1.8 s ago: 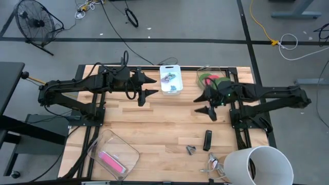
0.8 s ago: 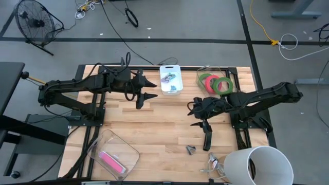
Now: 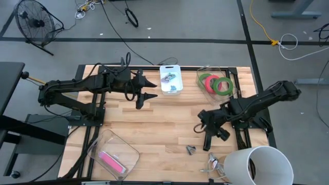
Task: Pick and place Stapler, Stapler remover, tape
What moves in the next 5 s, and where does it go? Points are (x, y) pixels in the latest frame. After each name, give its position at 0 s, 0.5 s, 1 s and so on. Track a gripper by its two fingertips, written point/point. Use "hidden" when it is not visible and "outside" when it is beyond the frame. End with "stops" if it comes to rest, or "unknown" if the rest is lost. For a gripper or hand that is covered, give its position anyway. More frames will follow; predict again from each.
black stapler: (208, 140) (208, 140) (208, 140) (208, 140) (207, 140) (204, 138) (196, 127) (187, 110) (179, 99) (170, 98) (161, 95)
robot's right gripper: (209, 136)/(202, 129) (214, 141)/(205, 136) (212, 139)/(204, 135) (213, 139)/(205, 135) (212, 139)/(205, 136) (209, 139)/(206, 137) (201, 127)/(199, 124) (190, 111)/(189, 107) (182, 102)/(183, 98) (173, 101)/(173, 98) (164, 99)/(164, 95)

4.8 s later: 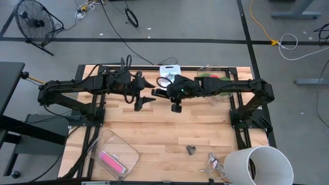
black stapler: (162, 94) (158, 96) (158, 97) (158, 98) (158, 99) (158, 100) (152, 102) (136, 128) (123, 144) (121, 150) (123, 148)
robot's left gripper: (155, 88)/(156, 99) (153, 89)/(154, 100) (158, 92)/(158, 103) (158, 94)/(158, 101) (158, 95)/(158, 100) (157, 95)/(157, 100) (150, 95)/(150, 100) (134, 119)/(130, 124) (122, 138)/(118, 142) (121, 148)/(117, 152) (125, 146)/(121, 151)
robot's right gripper: (167, 98)/(167, 94) (162, 100)/(162, 96) (162, 100)/(163, 96) (163, 101)/(163, 97) (163, 101)/(163, 97) (163, 104)/(163, 93) (168, 99)/(168, 88) (172, 97)/(172, 89) (171, 96)/(172, 90) (171, 96)/(172, 90) (171, 92)/(173, 85)

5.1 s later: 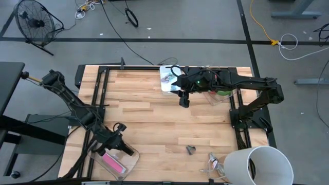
robot's left gripper: (125, 146)/(121, 150) (122, 148)/(117, 152) (122, 147)/(116, 153) (125, 146)/(118, 153) (130, 129)/(126, 136) (141, 109)/(141, 117) (145, 96)/(146, 103) (145, 93)/(146, 101) stops
robot's right gripper: (171, 92)/(173, 85) (171, 92)/(173, 85) (171, 92)/(173, 85) (171, 92)/(173, 85) (172, 93)/(173, 87) (180, 110)/(179, 104) (187, 129)/(186, 123) (187, 146)/(189, 138) (188, 150)/(191, 141) (190, 152)/(192, 144) (191, 151)/(195, 143)

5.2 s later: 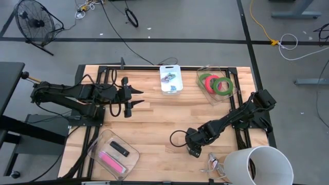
small staple remover: (191, 150) (191, 150) (191, 150) (192, 151) (191, 152) (185, 141) (177, 122) (175, 102) (174, 85) (174, 83) (175, 81)
robot's right gripper: (194, 150)/(197, 142) (194, 150)/(196, 142) (194, 150)/(195, 145) (194, 150)/(195, 149) (193, 150)/(193, 150) (187, 139)/(187, 139) (180, 121)/(180, 121) (176, 100)/(176, 100) (178, 83)/(178, 83) (179, 76)/(179, 76) (178, 77)/(178, 77)

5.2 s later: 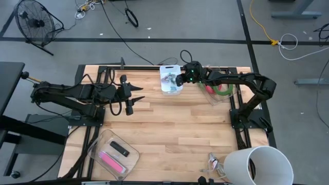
robot's right gripper: (177, 77)/(178, 76) (171, 78)/(174, 76) (165, 82)/(166, 82) (161, 98)/(161, 98) (168, 110)/(168, 110) (188, 112)/(188, 112) (197, 112)/(197, 112) (200, 112)/(200, 112) (203, 112)/(203, 112) (205, 110)/(205, 110) (207, 109)/(207, 109)

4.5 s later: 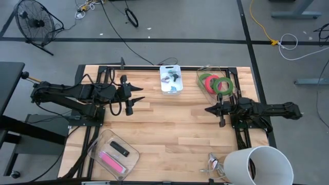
robot's left gripper: (143, 89)/(145, 97) (143, 89)/(145, 97) (143, 89)/(145, 97) (143, 89)/(145, 97) (143, 89)/(145, 97) (143, 89)/(145, 97) (143, 89)/(145, 97) (143, 89)/(145, 97) (142, 94)/(142, 102) (136, 99)/(136, 101) (133, 101)/(133, 101)

